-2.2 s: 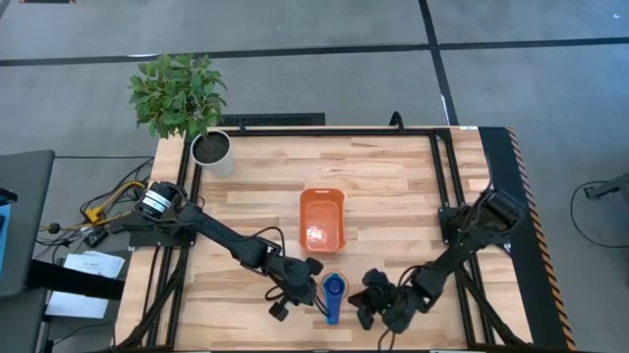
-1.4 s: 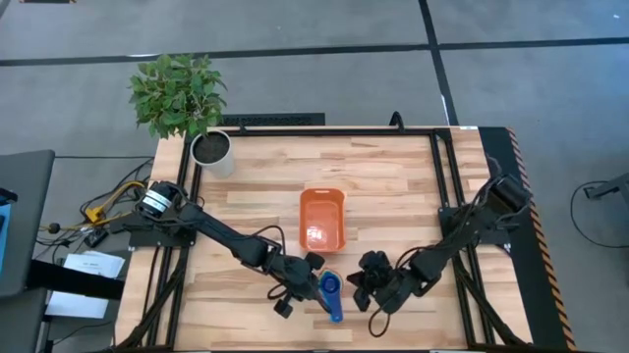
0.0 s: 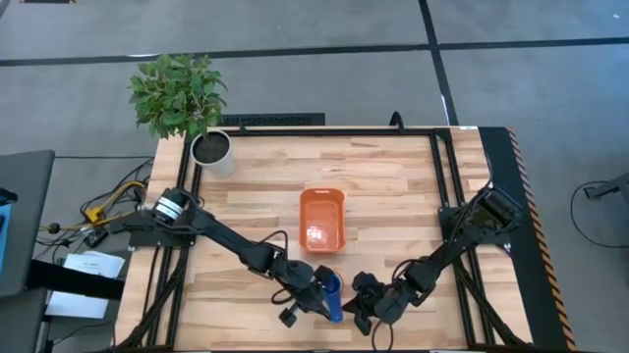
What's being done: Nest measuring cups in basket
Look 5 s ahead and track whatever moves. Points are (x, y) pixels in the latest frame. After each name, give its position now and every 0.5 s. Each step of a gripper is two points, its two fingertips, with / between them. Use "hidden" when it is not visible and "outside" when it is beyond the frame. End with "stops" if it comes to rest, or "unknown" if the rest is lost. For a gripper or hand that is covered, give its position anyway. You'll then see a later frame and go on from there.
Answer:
nested colorful measuring cups: (331, 292) (331, 291) (330, 291) (330, 289) (329, 286) (330, 286) (331, 285) (331, 284) (331, 283) (332, 281) (335, 279)
robot's left gripper: (324, 315)/(324, 315) (332, 313)/(332, 313) (328, 310)/(328, 310) (322, 305)/(322, 305) (320, 310)/(319, 310) (328, 305)/(328, 305) (321, 305)/(321, 305) (322, 300)/(322, 300) (322, 302)/(322, 302) (337, 297)/(337, 297) (324, 296)/(324, 296)
robot's right gripper: (342, 309)/(342, 308) (340, 308)/(341, 307) (344, 317)/(346, 311) (340, 313)/(346, 302) (335, 306)/(340, 298) (336, 308)/(341, 300) (337, 307)/(343, 298) (336, 303)/(341, 294) (345, 314)/(348, 305) (353, 298)/(353, 297) (352, 295)/(352, 295)

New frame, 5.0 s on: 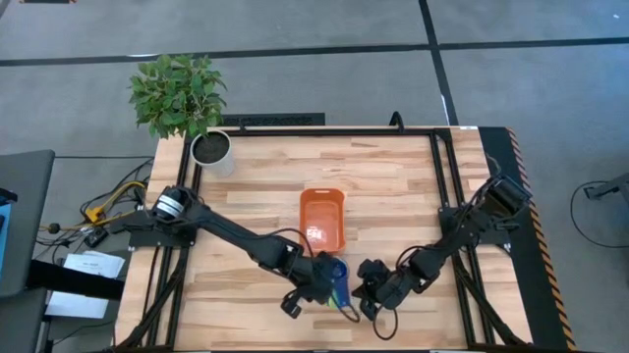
robot's left gripper: (324, 296)/(324, 296) (323, 299)/(323, 299) (331, 297)/(331, 297) (336, 295)/(336, 295) (332, 297)/(332, 297) (335, 298)/(335, 298) (340, 297)/(340, 297) (338, 296)/(338, 296) (332, 295)/(332, 295) (332, 292)/(332, 292) (330, 288)/(330, 288)
robot's right gripper: (352, 295)/(352, 295) (346, 296)/(346, 295) (343, 293)/(343, 292) (354, 290)/(356, 286) (359, 298)/(364, 289) (353, 296)/(358, 289) (352, 300)/(355, 293) (353, 302)/(356, 295) (351, 304)/(355, 293) (341, 302)/(343, 292) (340, 299)/(342, 292)

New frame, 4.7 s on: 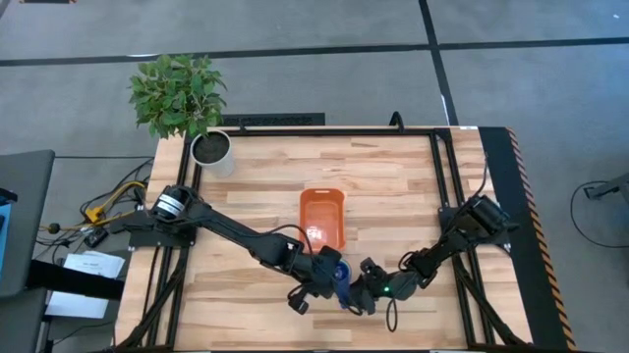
nested colorful measuring cups: (339, 278) (338, 279) (337, 279) (338, 277) (341, 272) (345, 253) (335, 227) (331, 224) (329, 220) (328, 216) (326, 212)
robot's left gripper: (331, 290)/(331, 290) (330, 288)/(330, 288) (330, 288)/(330, 288) (327, 285)/(327, 285) (319, 267)/(319, 267) (318, 256)/(318, 256) (316, 249)/(316, 249) (316, 241)/(316, 241) (317, 237)/(317, 237) stops
robot's right gripper: (340, 302)/(342, 293) (340, 298)/(343, 291) (341, 296)/(342, 293) (340, 298)/(340, 294) (349, 288)/(348, 285) (354, 271)/(352, 268) (346, 239)/(345, 238) (340, 234)/(339, 233) (339, 229)/(339, 229) (337, 225)/(337, 225) (334, 221)/(334, 221)

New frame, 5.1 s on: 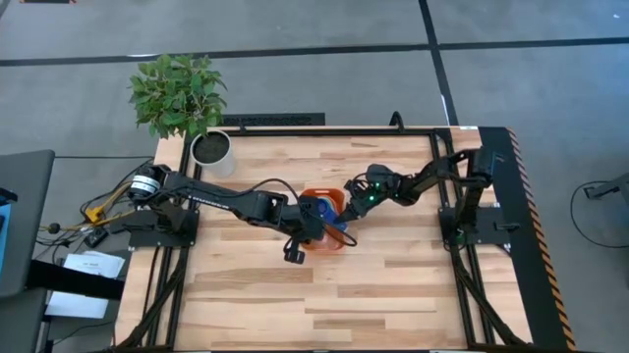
robot's right gripper: (334, 222)/(334, 222) (332, 225)/(332, 224) (333, 228)/(334, 227) (333, 226)/(334, 226) (334, 225)/(335, 225) (335, 229)/(336, 229) (335, 232)/(336, 231) (333, 218)/(334, 216) (334, 217)/(335, 215) (340, 213)/(342, 208) (341, 223)/(344, 217)

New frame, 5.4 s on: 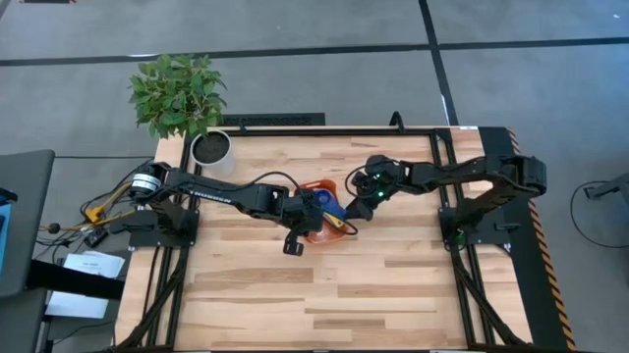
robot's left gripper: (314, 228)/(314, 228) (313, 228)/(313, 228) (314, 228)/(314, 228) (313, 228)/(313, 228) (313, 226)/(313, 226) (294, 215)/(294, 215) (291, 209)/(291, 209) (303, 200)/(303, 200) (298, 191)/(298, 191) (278, 193)/(278, 193) (262, 187)/(262, 187)
robot's right gripper: (342, 218)/(345, 210) (342, 212)/(348, 204) (339, 222)/(343, 214) (339, 219)/(344, 212) (337, 223)/(341, 215) (360, 204)/(365, 197) (366, 215)/(366, 213) (366, 210)/(366, 209) (371, 202)/(371, 201) (391, 202)/(391, 201) (393, 200)/(393, 200)

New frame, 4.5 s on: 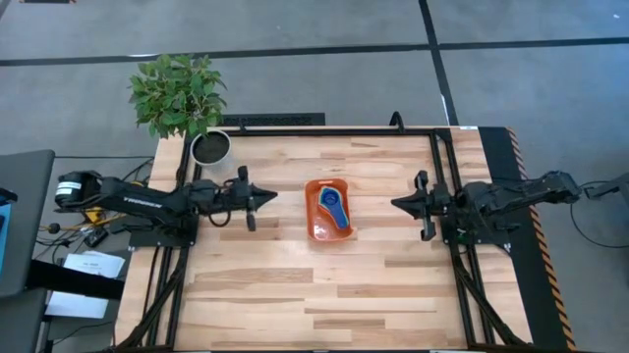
robot's left gripper: (278, 193)/(278, 193) (262, 187)/(262, 187) (248, 189)/(248, 189) (249, 195)/(249, 195) (249, 199)/(249, 199) stops

